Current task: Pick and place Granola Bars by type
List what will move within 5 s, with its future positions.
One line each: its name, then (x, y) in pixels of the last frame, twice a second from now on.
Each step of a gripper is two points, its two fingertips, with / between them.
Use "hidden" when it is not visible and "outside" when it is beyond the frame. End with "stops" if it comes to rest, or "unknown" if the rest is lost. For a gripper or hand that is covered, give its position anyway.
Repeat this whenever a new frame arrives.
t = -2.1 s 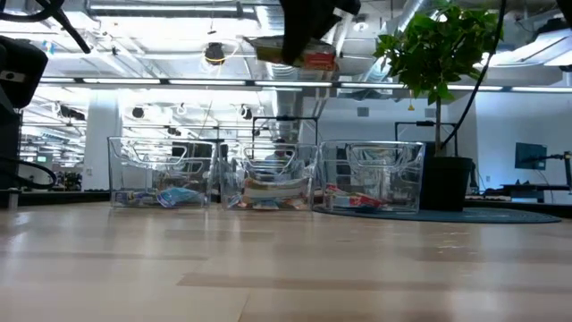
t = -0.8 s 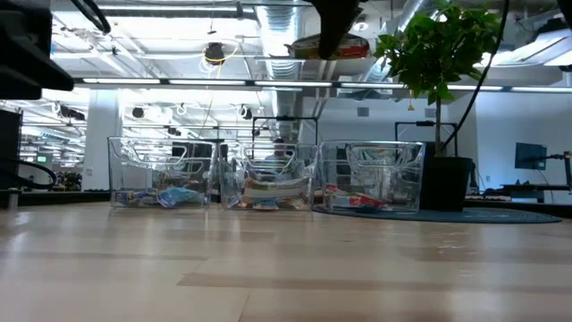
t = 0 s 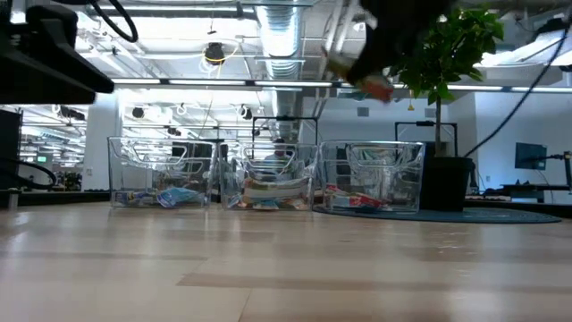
red and green wrapped granola bar: (359, 76) (359, 126) (354, 162) (350, 190) stops
robot's left gripper: (110, 86)/(93, 95) (124, 92)/(111, 102) (122, 95)/(107, 104) (125, 92)/(111, 101) (142, 59)/(145, 64) (229, 16)/(222, 17) (202, 8)/(196, 4) (127, 2)/outside (131, 25)/(119, 14) (136, 43)/(121, 35) (127, 46)/(109, 39)
robot's right gripper: (345, 77)/(346, 78) (351, 128)/(353, 129) (343, 153)/(348, 155) (339, 138)/(353, 141) (341, 67)/(349, 69) (348, 24)/(350, 27) outside outside/(418, 9) (434, 21)/(422, 33) (450, 21)/(434, 34) (439, 22)/(430, 33)

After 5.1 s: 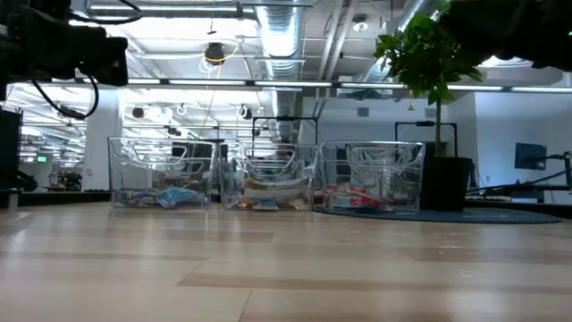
robot's left gripper: (126, 45)/(107, 38) (132, 43)/(115, 36) (131, 41)/(114, 35) (131, 54)/(114, 49) (138, 62)/(123, 56) (145, 71)/(133, 65) stops
robot's right gripper: (446, 11)/(435, 23) (478, 8)/(463, 19) (484, 23)/(464, 32) (471, 47)/(453, 56) (459, 71)/(445, 79) stops

